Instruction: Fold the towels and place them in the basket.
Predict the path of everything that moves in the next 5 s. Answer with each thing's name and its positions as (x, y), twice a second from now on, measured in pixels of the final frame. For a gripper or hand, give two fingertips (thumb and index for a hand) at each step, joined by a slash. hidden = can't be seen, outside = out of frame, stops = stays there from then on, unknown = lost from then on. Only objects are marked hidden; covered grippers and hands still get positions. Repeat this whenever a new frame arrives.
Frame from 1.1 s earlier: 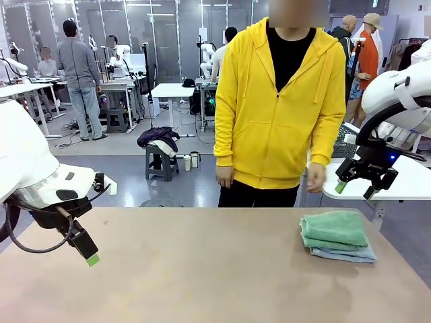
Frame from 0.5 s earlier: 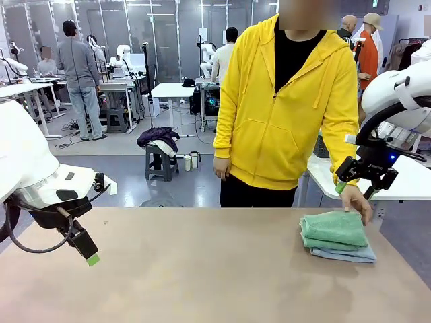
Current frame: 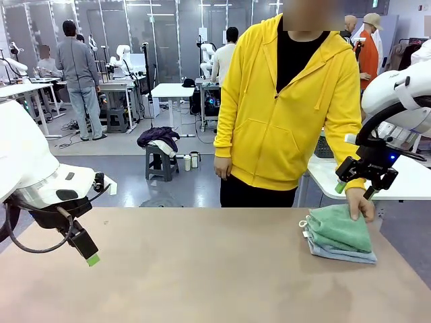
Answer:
green towel: (339, 228) (334, 228) (313, 204) (290, 155) (311, 131) (329, 125) (329, 126) (329, 133) stops
light blue towel: (341, 244) (338, 240) (320, 212) (303, 159) (318, 133) (332, 129) (331, 133) (331, 139) stops
hand on the left: (229, 175)/(225, 180) (228, 174)/(224, 180) (225, 179)/(222, 185) (231, 195)/(229, 201) (249, 200)/(244, 205) (270, 186)/(263, 190) (281, 179)/(273, 184) (287, 175)/(279, 180) (295, 177)/(287, 181) (296, 179)/(288, 184) (296, 189)/(286, 194)
hand on the right: (355, 219)/(366, 220) (346, 217)/(362, 225) (322, 188)/(331, 192) (289, 136)/(298, 138) (308, 117)/(314, 117) (326, 118)/(333, 116) (331, 120)/(339, 114) (320, 128)/(332, 125) (317, 121)/(323, 120) outside outside
robot's left gripper: (94, 262)/(77, 242) (94, 262)/(77, 242) (94, 262)/(77, 242) (94, 262)/(77, 242) (82, 229)/(70, 217) (4, 191)/(21, 195) outside outside outside stops
robot's right gripper: (365, 199)/(339, 192) (365, 199)/(339, 192) (365, 199)/(339, 192) (365, 200)/(339, 192) (388, 202)/(365, 189) (417, 211)/(409, 187) outside outside stops

